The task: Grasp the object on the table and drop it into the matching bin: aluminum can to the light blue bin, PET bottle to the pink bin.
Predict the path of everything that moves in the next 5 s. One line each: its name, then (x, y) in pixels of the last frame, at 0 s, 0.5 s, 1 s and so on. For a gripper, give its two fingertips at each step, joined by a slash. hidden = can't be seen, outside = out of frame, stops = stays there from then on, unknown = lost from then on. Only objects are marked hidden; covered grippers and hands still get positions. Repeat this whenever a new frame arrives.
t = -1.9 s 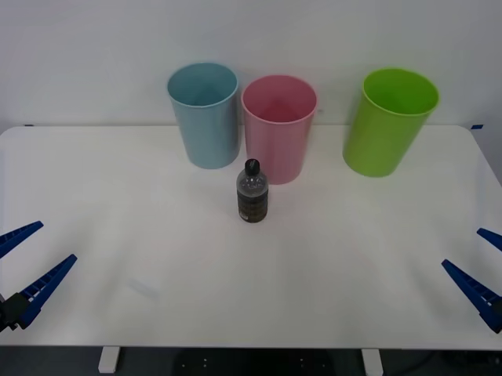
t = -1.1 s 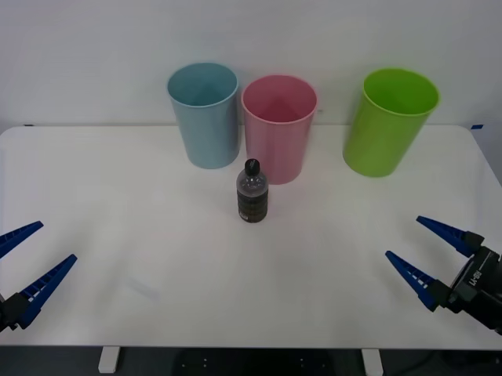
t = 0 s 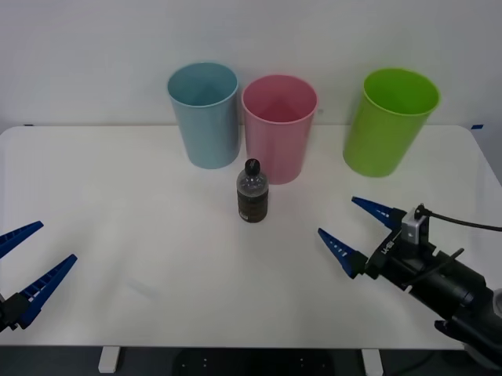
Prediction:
PET bottle with dark label and black cap: (253, 193) (253, 193) (253, 193) (253, 193) (253, 193) (253, 193) (253, 191) (260, 191) (277, 190) (296, 174) (309, 135)
right gripper: (318, 230)/(352, 198) (295, 222)/(331, 194) (271, 215)/(309, 190) (250, 209)/(290, 186) (238, 206)/(278, 184) (227, 203)/(267, 182) (234, 199)/(265, 183) (243, 197)/(271, 184) (259, 195)/(289, 183) (276, 179)/(310, 169) (287, 142)/(323, 132)

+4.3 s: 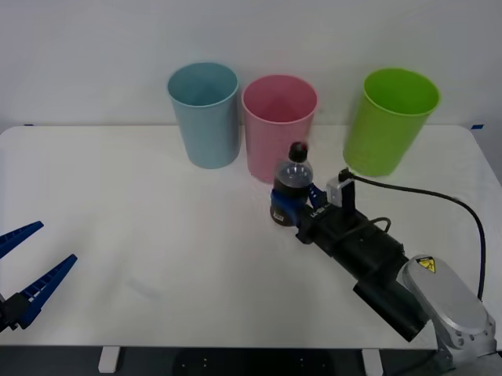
PET bottle with dark label and black cap: (292, 186) (305, 148) (318, 110) (321, 78) (307, 62) (292, 57) (280, 95) (271, 125) hidden hidden hidden
right gripper: (272, 191)/(305, 181) (283, 154)/(318, 145) (295, 117)/(332, 108) (298, 87)/(335, 79) (285, 70)/(320, 63) (273, 57)/(307, 50) (264, 56)/(302, 47) (261, 59)/(302, 48) (283, 83)/(324, 66) (309, 112)/(349, 90) (344, 153)/(382, 125)

